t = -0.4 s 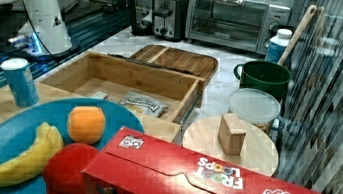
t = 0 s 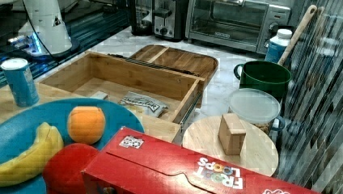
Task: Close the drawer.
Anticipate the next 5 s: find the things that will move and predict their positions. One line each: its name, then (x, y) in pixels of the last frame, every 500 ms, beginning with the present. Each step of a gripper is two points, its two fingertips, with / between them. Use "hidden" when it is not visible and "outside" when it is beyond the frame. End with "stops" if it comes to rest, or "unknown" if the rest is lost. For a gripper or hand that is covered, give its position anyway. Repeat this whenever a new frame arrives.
wooden drawer with black handle: (123, 92) (123, 92) (123, 92) (123, 92) (123, 92) (123, 92) (120, 95) (112, 102) (104, 109) (91, 123) (86, 127)
black robot gripper: outside outside outside (150, 33)/(172, 37) (150, 45)/(164, 48) (149, 58)/(157, 59) (144, 68)/(148, 69) (134, 75)/(138, 76) (123, 83)/(128, 84) (112, 97)/(117, 99) (110, 103)/(115, 105)

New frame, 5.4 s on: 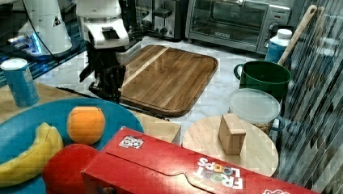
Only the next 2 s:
black robot gripper: (110, 106)/(116, 107) (121, 109)/(126, 111) (127, 111)/(133, 113) stops

